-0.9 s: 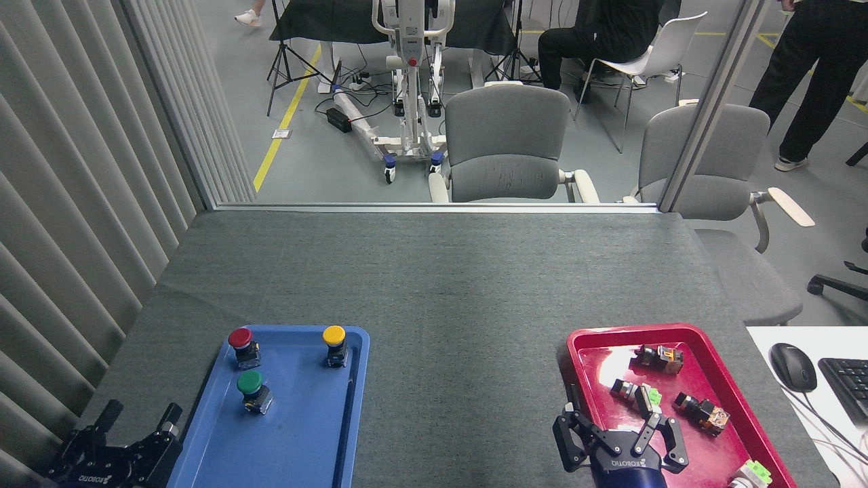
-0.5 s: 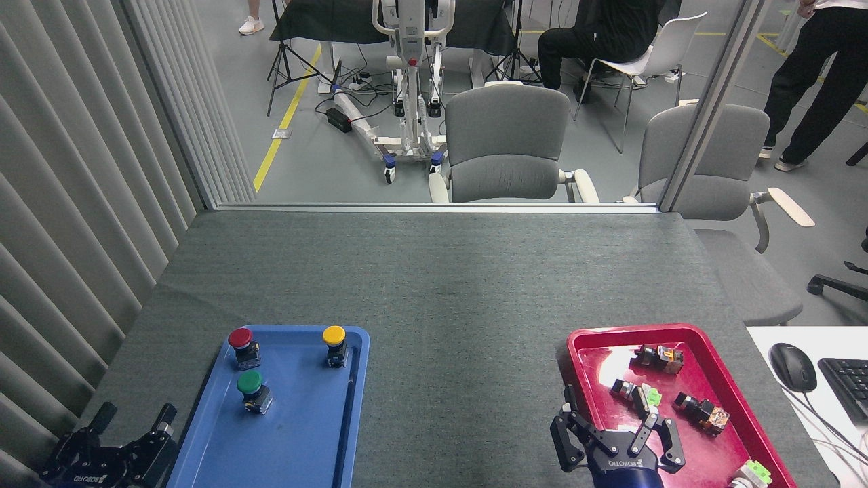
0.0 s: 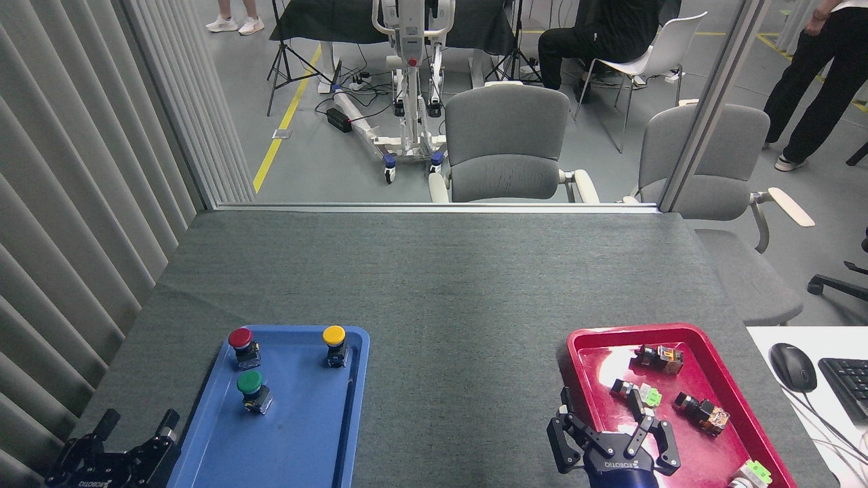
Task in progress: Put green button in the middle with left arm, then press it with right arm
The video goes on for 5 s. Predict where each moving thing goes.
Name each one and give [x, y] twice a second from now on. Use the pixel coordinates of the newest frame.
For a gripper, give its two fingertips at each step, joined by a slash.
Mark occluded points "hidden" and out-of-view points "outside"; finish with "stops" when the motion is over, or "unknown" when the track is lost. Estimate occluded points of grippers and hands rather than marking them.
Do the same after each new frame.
green push button: [254, 393] [254, 393] [254, 393] [252, 392] [251, 393] [253, 390] [268, 377] [375, 380] [450, 406] [460, 406] [462, 406]
robot's left gripper: [120, 406]/[174, 407] [203, 395]/[249, 404] [224, 397]/[270, 408] [222, 397]/[268, 406] [231, 394]/[277, 405] [261, 389]/[272, 391] [275, 380]/[275, 380] [396, 369]/[396, 369] [464, 406]/[464, 406] [449, 390]/[488, 422] [434, 378]/[477, 408]
robot's right gripper: [628, 390]/[566, 389] [625, 388]/[563, 388] [616, 399]/[554, 400] [622, 395]/[559, 396] [618, 385]/[556, 385] [613, 385]/[551, 384] [609, 384]/[547, 383] [611, 383]/[549, 383] [611, 383]/[549, 382] [610, 383]/[548, 382] [599, 382]/[538, 382]

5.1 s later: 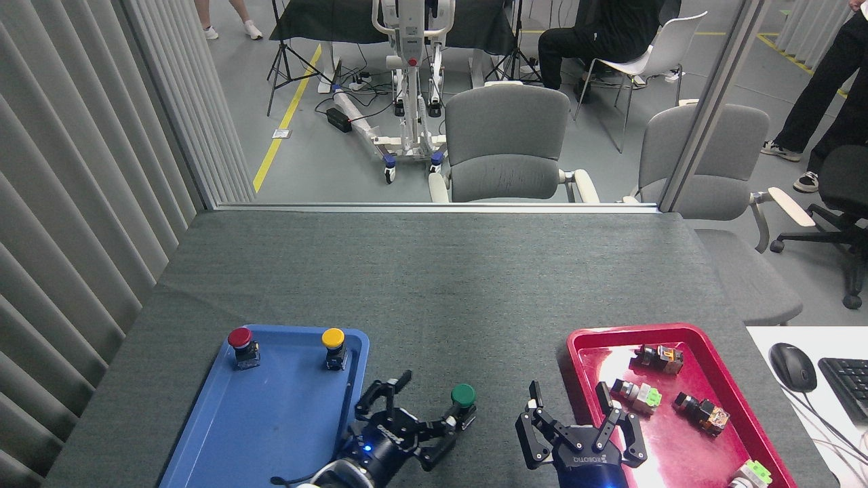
robot's left gripper: [407, 367]/[451, 394] [219, 371]/[269, 378] [201, 394]/[251, 399] [190, 398]/[240, 401] [187, 396]/[237, 398] [187, 396]/[237, 399] [188, 396]/[238, 399] [188, 396]/[239, 399] [194, 388]/[243, 393] [194, 378]/[244, 385] [196, 379]/[246, 386]
robot's right gripper: [595, 382]/[534, 382] [546, 376]/[496, 379] [479, 370]/[470, 371] [461, 377]/[452, 379] [456, 384]/[447, 386] [457, 392]/[448, 393] [477, 363]/[442, 367] [533, 357]/[474, 358] [597, 389]/[538, 383] [593, 395]/[534, 391] [594, 393]/[534, 389]

